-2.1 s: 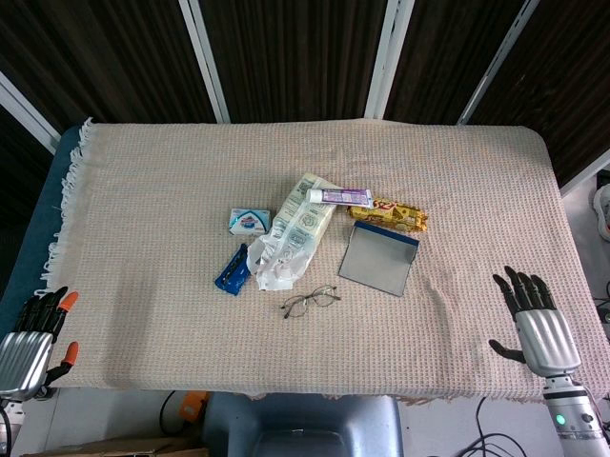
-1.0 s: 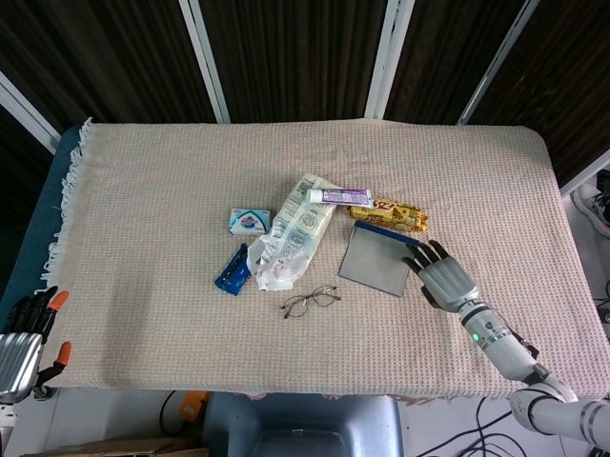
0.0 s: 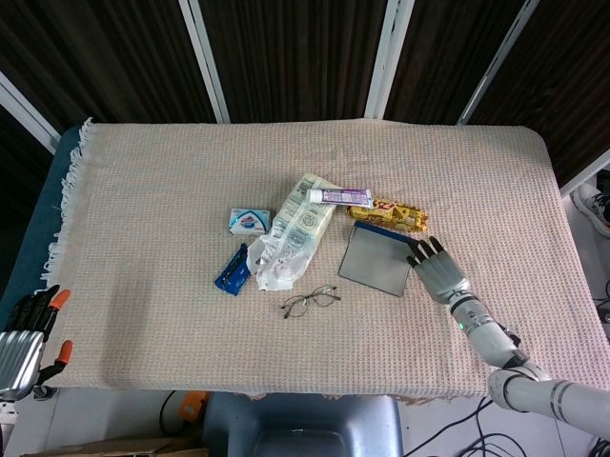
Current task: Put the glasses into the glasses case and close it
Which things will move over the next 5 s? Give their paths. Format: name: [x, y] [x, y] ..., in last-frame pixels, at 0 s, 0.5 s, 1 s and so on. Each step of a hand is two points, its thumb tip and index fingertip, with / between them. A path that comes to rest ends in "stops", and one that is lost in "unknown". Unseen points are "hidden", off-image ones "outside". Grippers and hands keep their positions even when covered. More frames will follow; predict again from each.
blue glasses case with grey lining: [378, 258] [399, 258] [415, 257] [421, 257] stops
left hand: [68, 342]/[68, 291] [69, 342]/[68, 291] [72, 340]/[72, 291] [73, 340]/[73, 290] [71, 341]/[70, 291] [59, 343]/[57, 293] stops
right hand: [417, 270]/[408, 258] [436, 264]/[428, 251] [447, 252]/[438, 238] [441, 262]/[429, 237] [413, 288]/[396, 251] [342, 302]/[327, 277] [325, 299]/[313, 281] [319, 302]/[308, 286] [313, 303]/[304, 290] [311, 301]/[305, 293] [317, 294]/[312, 287]

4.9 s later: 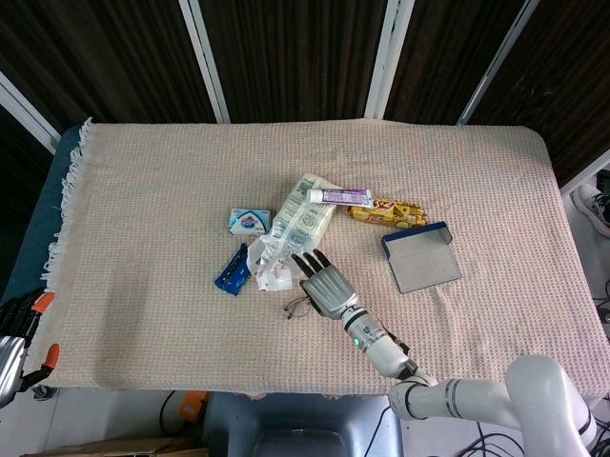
thin-framed glasses: [313, 303] [344, 276] [399, 255] [417, 250] [415, 250] [412, 248] stops
left hand: [55, 345]/[52, 293] [58, 347]/[55, 294] [64, 346]/[63, 294] stops
right hand: [310, 299]/[305, 292] [345, 275]/[341, 267] [402, 255]/[398, 248] [421, 251]/[418, 243] [417, 251]/[415, 242] [411, 248]/[404, 234] [425, 262]/[414, 228] [437, 289]/[427, 258] [441, 294]/[437, 273] [438, 290]/[436, 271] [437, 286]/[436, 268]

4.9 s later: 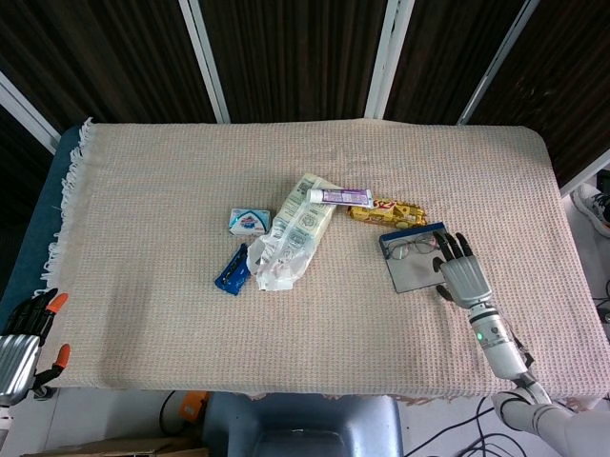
thin-framed glasses: [411, 247] [411, 246] [410, 244] [407, 237] [405, 233] [405, 234] [408, 246] [413, 274] [414, 281] hidden hidden
blue glasses case with grey lining: [418, 257] [418, 256] [417, 253] [414, 247] [411, 241] [411, 239] [414, 248] [418, 271] stops
right hand: [437, 287]/[436, 268] [437, 284]/[436, 267] [437, 280]/[435, 264] [433, 274]/[432, 260] [429, 265]/[428, 251] [426, 263]/[425, 253] [427, 270]/[427, 263] [431, 293]/[431, 286] [436, 289]/[436, 280] [434, 274]/[434, 265] [437, 270]/[431, 250]

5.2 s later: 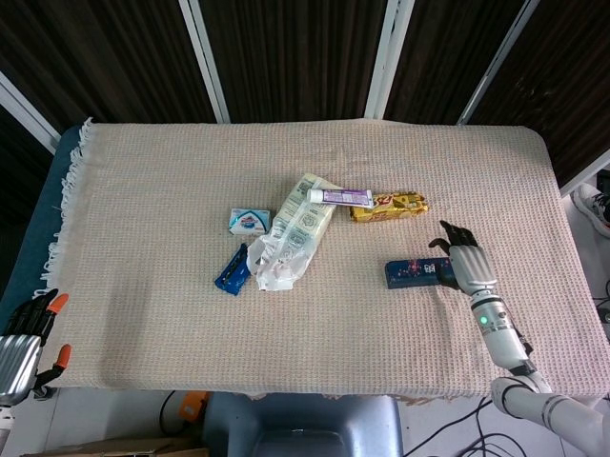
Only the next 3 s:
right hand: [438, 270]/[430, 246] [433, 270]/[428, 246] [432, 283]/[425, 261] [434, 286]/[429, 263] [443, 293]/[441, 257] [467, 321]/[466, 264] [488, 341]/[493, 281]

